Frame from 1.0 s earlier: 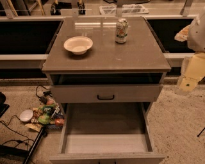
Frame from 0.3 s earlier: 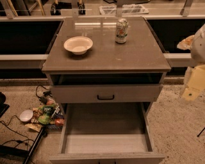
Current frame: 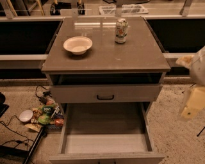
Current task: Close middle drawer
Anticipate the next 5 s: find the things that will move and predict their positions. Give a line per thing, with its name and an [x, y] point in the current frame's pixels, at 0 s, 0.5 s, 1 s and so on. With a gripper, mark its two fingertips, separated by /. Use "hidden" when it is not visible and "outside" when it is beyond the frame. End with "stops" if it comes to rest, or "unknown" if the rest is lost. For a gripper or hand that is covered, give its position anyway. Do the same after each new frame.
gray drawer with black handle: [106, 135] [106, 135] [106, 135] [106, 135] [106, 135] [106, 135] [106, 135] [106, 132] [106, 130] [106, 123] [106, 120]
robot gripper: [176, 62]/[181, 119] [168, 98]/[169, 133] [155, 135]/[157, 147] [145, 159]/[148, 163] [143, 163]/[145, 163] [137, 163]/[140, 163] [132, 163]/[134, 163] [129, 163]/[131, 163] [126, 161]/[128, 163] [122, 154]/[125, 158] [118, 147]/[120, 150]

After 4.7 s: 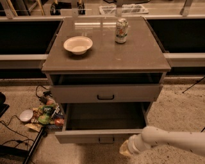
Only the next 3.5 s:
gray drawer with black handle: [106, 122] [105, 119] [105, 117] [105, 115] [105, 112] stops
robot gripper: [120, 150]/[122, 154] [117, 145]/[119, 148] [114, 139]/[116, 142] [114, 134]/[116, 137] [115, 128]/[117, 131] [116, 125]/[119, 128] [119, 132]/[121, 135] [121, 139]/[123, 142]

